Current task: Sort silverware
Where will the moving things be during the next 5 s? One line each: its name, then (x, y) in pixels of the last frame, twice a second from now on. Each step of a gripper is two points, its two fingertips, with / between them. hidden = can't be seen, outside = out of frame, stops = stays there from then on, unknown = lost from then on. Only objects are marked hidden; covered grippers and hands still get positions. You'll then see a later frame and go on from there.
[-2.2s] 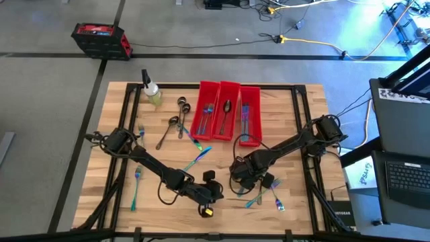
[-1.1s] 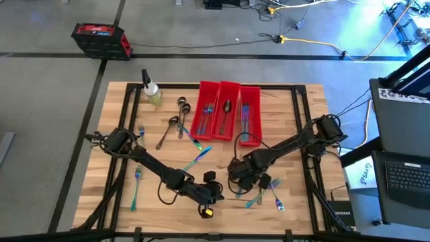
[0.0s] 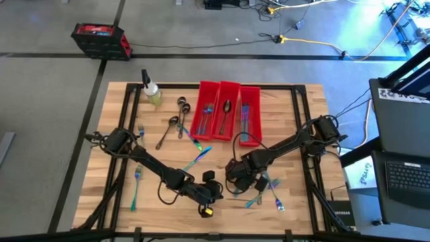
iridescent table knife: (242, 176) (241, 176) (240, 175) (240, 175) (240, 175) (240, 175) (238, 174) (235, 172) (233, 170) stops
robot's left gripper: (223, 197)/(223, 197) (223, 197)/(223, 197) (223, 197)/(223, 197) (222, 196)/(222, 196) (222, 191)/(222, 191) (221, 185)/(226, 193) (225, 182)/(232, 190) (226, 178)/(233, 185) stops
robot's right gripper: (243, 182)/(241, 181) (242, 180)/(242, 180) (243, 180)/(243, 179) (243, 179)/(243, 179) (243, 179)/(243, 179) (243, 179)/(243, 179) (243, 178)/(242, 178) (238, 179)/(237, 179) (236, 179)/(236, 178) (235, 181)/(231, 180) (233, 179)/(226, 176)

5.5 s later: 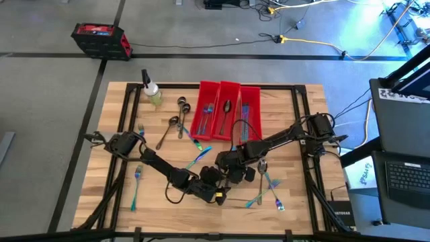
robot's right gripper: (230, 175)/(225, 172) (232, 175)/(230, 174) (233, 176)/(233, 175) (234, 176)/(234, 176) (235, 178)/(234, 178) (232, 179)/(232, 179) (237, 179)/(236, 178) (237, 181)/(231, 178) (239, 178)/(237, 177) (240, 175)/(239, 174) (240, 173)/(239, 173)

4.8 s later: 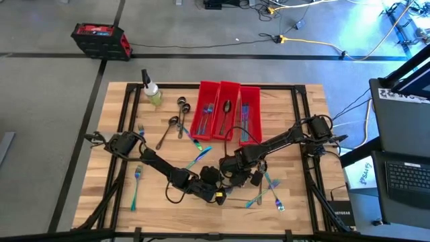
robot's left gripper: (225, 178)/(231, 187) (225, 178)/(231, 187) (225, 177)/(231, 186) (225, 177)/(231, 186) (229, 178)/(235, 186) (228, 173)/(235, 181) (230, 175)/(236, 182) (227, 176)/(234, 184) (229, 190)/(229, 190) (227, 196)/(227, 196) (227, 194)/(227, 194)
robot's right gripper: (241, 174)/(239, 174) (239, 170)/(238, 169) (241, 171)/(240, 170) (242, 175)/(241, 175) (242, 175)/(241, 175) (237, 175)/(236, 175) (233, 174)/(233, 174) (238, 172)/(237, 171) (229, 164)/(229, 163) (232, 158)/(232, 157) (233, 156)/(233, 156)

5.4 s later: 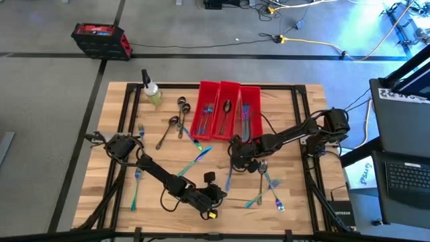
iridescent table knife: (230, 171) (237, 173) (239, 179) stops
robot's left gripper: (227, 194)/(227, 194) (227, 192)/(227, 192) (239, 193)/(239, 199) (232, 174)/(231, 188) (227, 174)/(220, 185) (228, 168)/(223, 178) (225, 168)/(220, 179) (226, 173)/(219, 184) (228, 171)/(222, 182) (229, 172)/(224, 183) (227, 173)/(225, 179)
robot's right gripper: (234, 155)/(234, 155) (244, 164)/(244, 164) (246, 171)/(246, 171) (242, 174)/(241, 171) (239, 179)/(239, 167) (238, 173)/(238, 161) (234, 167)/(235, 155) (234, 159)/(236, 147) stops

